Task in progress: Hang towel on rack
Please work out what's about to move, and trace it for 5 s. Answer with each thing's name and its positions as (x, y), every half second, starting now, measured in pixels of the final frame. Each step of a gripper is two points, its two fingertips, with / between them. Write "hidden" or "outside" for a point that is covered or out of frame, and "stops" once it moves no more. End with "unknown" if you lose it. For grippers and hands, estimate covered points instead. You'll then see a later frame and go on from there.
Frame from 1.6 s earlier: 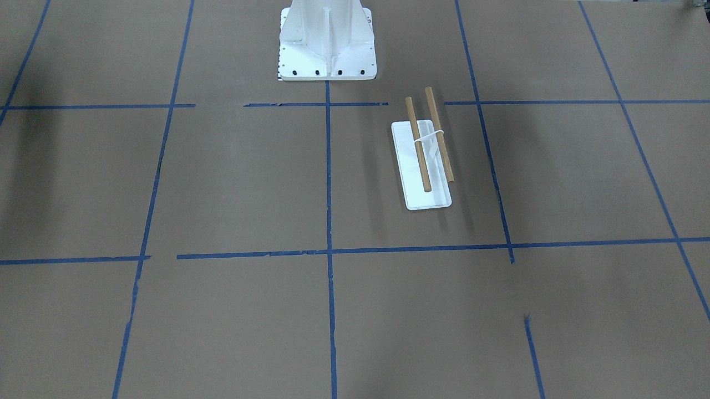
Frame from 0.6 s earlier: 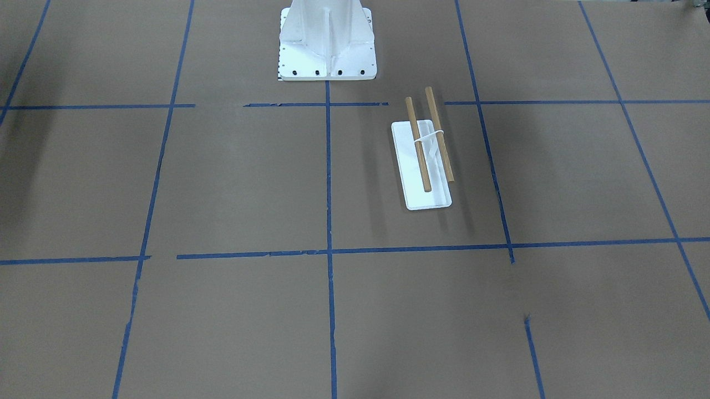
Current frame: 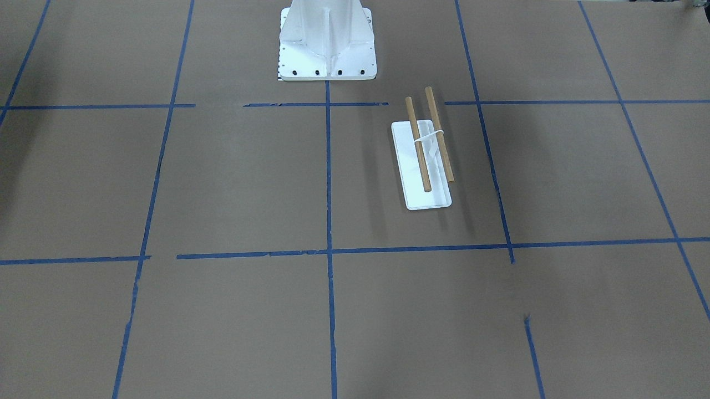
purple towel: hidden hidden hidden hidden hidden hidden hidden hidden (94, 172) (173, 154) (260, 132)
robot's left gripper: outside outside outside outside outside outside outside outside outside (691, 174)/(655, 161) (542, 165)/(514, 159)
robot's right gripper: outside outside outside outside outside outside outside outside (13, 161)/(11, 162) (157, 126)/(155, 126) (261, 91)/(259, 92)

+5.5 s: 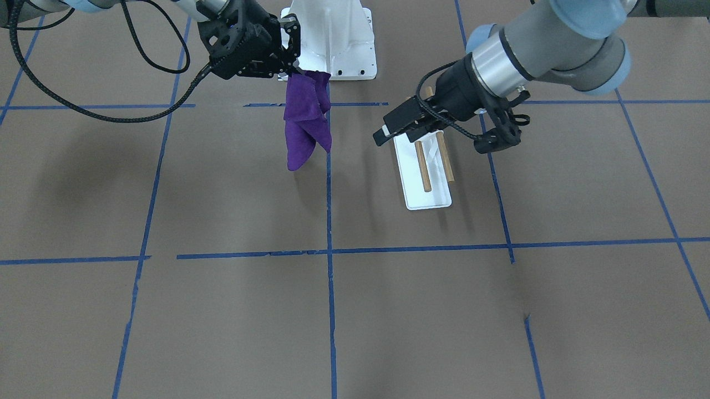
purple towel: (306, 116) (313, 120) (319, 124) (320, 125) (324, 137) (342, 143) (381, 142) (416, 138) (445, 134) (437, 138) (427, 142)
robot's left gripper: (411, 140)/(381, 141) (365, 113)/(336, 121) (343, 100)/(314, 106) (332, 103)/(315, 107) (322, 103)/(322, 103) (332, 100)/(332, 100) (394, 101)/(394, 101) (462, 112)/(462, 112) (514, 122)/(514, 122) (527, 130)/(519, 130) (578, 147)/(554, 142)
robot's right gripper: (300, 78)/(299, 79) (314, 83)/(312, 84) (318, 84)/(317, 85) (318, 81)/(317, 82) (318, 80)/(315, 83) (303, 71)/(275, 91) (218, 93)/(177, 112) (127, 119)/(86, 127) (69, 132)/(26, 136) (20, 143)/outside outside

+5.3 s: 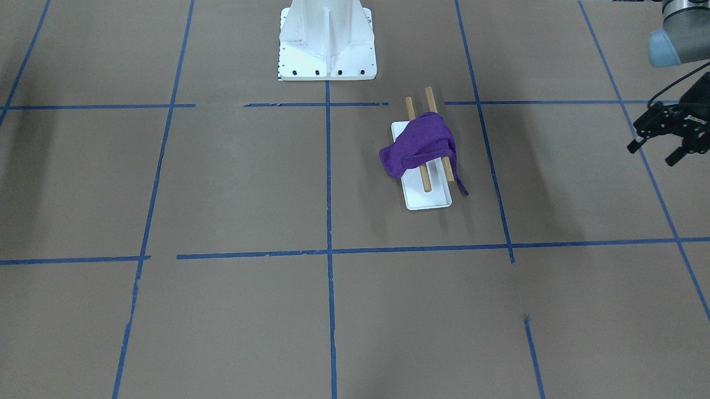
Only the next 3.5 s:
robot's left gripper: (660, 163)/(625, 152) outside outside outside outside outside outside outside

